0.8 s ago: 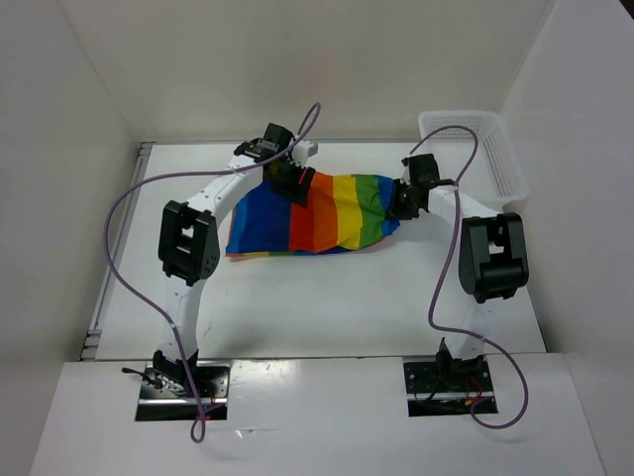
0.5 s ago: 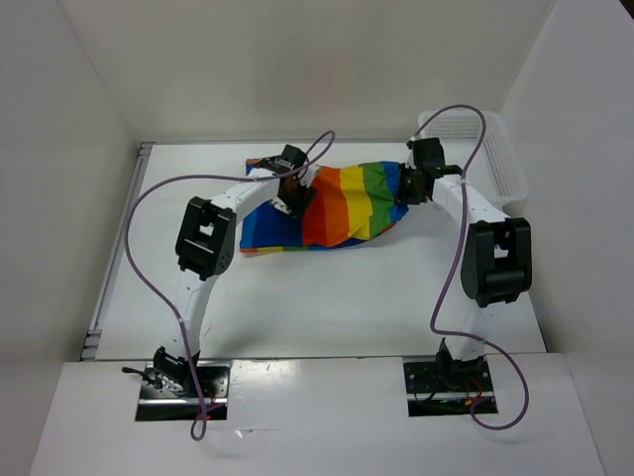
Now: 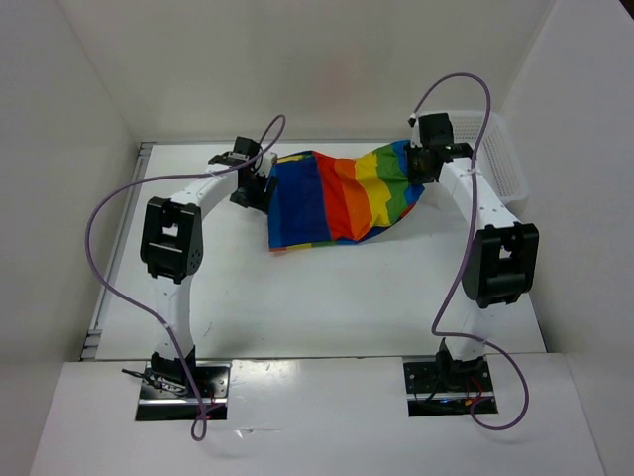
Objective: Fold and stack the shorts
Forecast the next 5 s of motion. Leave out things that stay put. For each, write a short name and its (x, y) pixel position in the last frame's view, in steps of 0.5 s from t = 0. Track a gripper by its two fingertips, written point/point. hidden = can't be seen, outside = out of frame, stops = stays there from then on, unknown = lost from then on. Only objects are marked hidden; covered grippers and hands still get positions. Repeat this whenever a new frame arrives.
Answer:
rainbow striped shorts: (339, 197) (335, 199) (327, 198) (320, 197) (317, 197) (315, 197) (314, 197) (313, 197) (309, 201) (307, 205) (307, 207)
robot's left gripper: (250, 207)/(269, 213) (284, 218)/(292, 220) (291, 218)/(291, 218) (288, 215)/(288, 215) (286, 213)/(287, 214) (269, 206)/(282, 208) (256, 180)/(273, 184) (278, 164)/(295, 169) (279, 183)/(293, 187) (279, 187)/(295, 192) (263, 189)/(285, 195)
robot's right gripper: (412, 181)/(415, 181) (403, 177)/(405, 177) (341, 174)/(343, 173) (301, 192)/(303, 191) (273, 217)/(293, 202) (284, 192)/(286, 191) (310, 195)/(310, 195) (305, 214)/(305, 214) (301, 230)/(301, 230) (292, 239)/(292, 239) (345, 214)/(352, 212)

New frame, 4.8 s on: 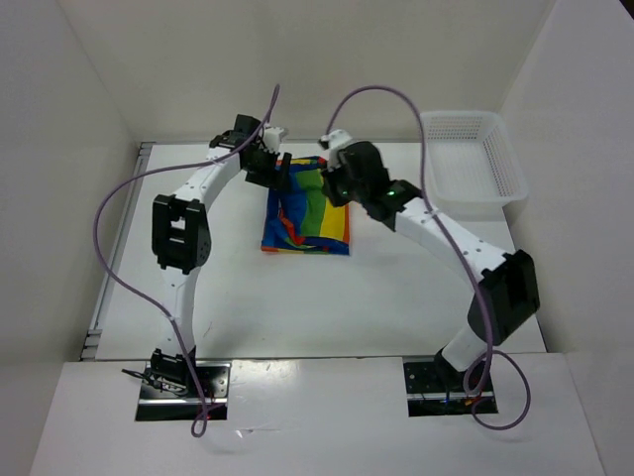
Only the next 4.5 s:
rainbow striped shorts: (307, 207) (307, 207) (307, 207) (308, 206) (310, 205) (308, 208) (304, 219) (300, 235) stops
robot's left gripper: (270, 186)/(290, 192) (264, 218)/(286, 225) (270, 228)/(289, 234) (268, 219)/(289, 223) (276, 216)/(290, 221) (284, 223)/(284, 223) (273, 245)/(274, 245) (262, 258)/(271, 260) (223, 221)/(246, 223) (157, 219)/(185, 212)
robot's right gripper: (322, 191)/(325, 190) (340, 244)/(350, 242) (336, 248)/(347, 246) (336, 250)/(347, 248) (337, 250)/(347, 248) (343, 248)/(343, 248) (345, 257)/(345, 257) (342, 272)/(356, 267) (362, 200)/(390, 189) (425, 175)/(461, 170)

